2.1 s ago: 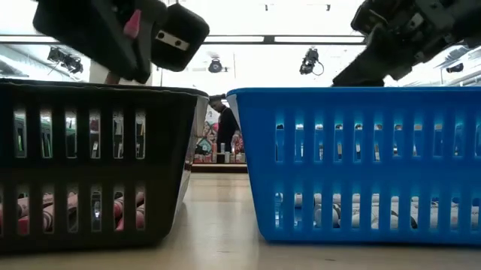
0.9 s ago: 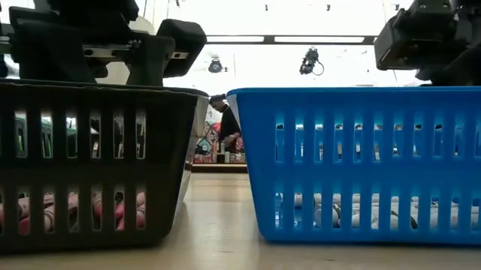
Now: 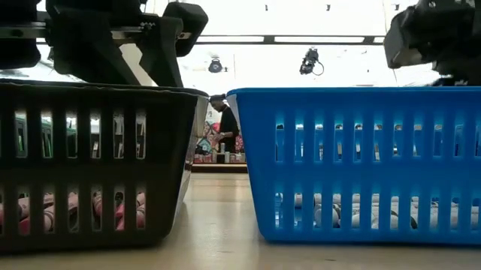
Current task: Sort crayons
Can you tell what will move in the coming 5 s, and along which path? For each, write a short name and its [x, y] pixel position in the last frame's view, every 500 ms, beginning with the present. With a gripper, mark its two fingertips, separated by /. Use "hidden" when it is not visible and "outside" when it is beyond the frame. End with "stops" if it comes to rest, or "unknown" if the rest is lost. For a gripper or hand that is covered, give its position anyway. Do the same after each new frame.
pink crayon: hidden hidden hidden hidden hidden hidden [331, 64] [305, 50] [295, 53] [287, 63] [230, 38]
robot's left gripper: [182, 100]/[150, 109] [188, 101]/[159, 111] [193, 101]/[165, 111] [193, 101]/[165, 111] [193, 101]/[165, 111] [227, 79]/[211, 88] [273, 55]/[276, 51] [288, 35]/[291, 25] [291, 26]/[293, 20] [288, 32]/[288, 31] [237, 29]/[235, 26]
robot's right gripper: outside/[463, 167] outside/[466, 187] outside/[462, 197] outside/[472, 198] outside/[476, 186] [406, 113]/[403, 114] [329, 64]/[328, 65] [299, 46]/[298, 46] [297, 46]/[297, 46] [297, 44]/[296, 45] [318, 80]/[316, 81]

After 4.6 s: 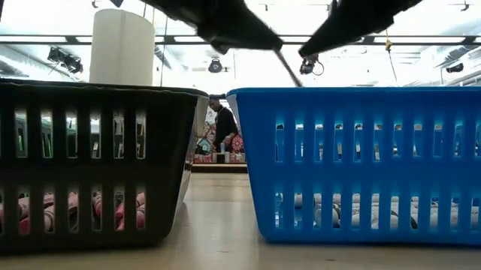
pink crayon: [286, 65] [217, 31] [154, 19] [119, 48] [116, 91] [119, 168] [119, 208] stops
robot's left gripper: [282, 42]/[282, 41] [222, 5]/[219, 2] outside [133, 29]/[121, 22] [131, 65]/[118, 59] [138, 106]/[108, 92] [189, 35]/[160, 18] [196, 35]/[183, 29] [175, 46]/[166, 40] [167, 60]/[161, 57] [166, 59]/[163, 56]
robot's right gripper: [303, 52]/[301, 54] [319, 86]/[317, 86] [316, 88]/[315, 88] [315, 86]/[314, 87] [315, 86]/[314, 87] [315, 85]/[314, 86] [315, 84]/[315, 85] [317, 47]/[316, 52] [328, 38]/[328, 43] [336, 31]/[338, 34] [337, 58]/[339, 60]

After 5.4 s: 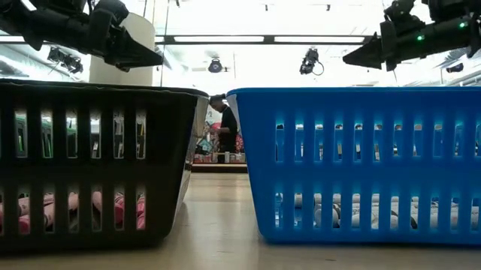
robot's left gripper: [163, 61]/[162, 59] [163, 69]/[162, 65] [151, 62]/[150, 58] [144, 57]/[143, 52] [143, 71]/[141, 67] [133, 52]/[130, 48] [129, 42]/[126, 37] stops
robot's right gripper: [343, 57]/[345, 60] [345, 67]/[347, 70] [355, 57]/[357, 62] [362, 50]/[363, 57] [361, 54]/[362, 61] [369, 51]/[369, 57] [367, 74]/[370, 81] [367, 79]/[369, 86] stops

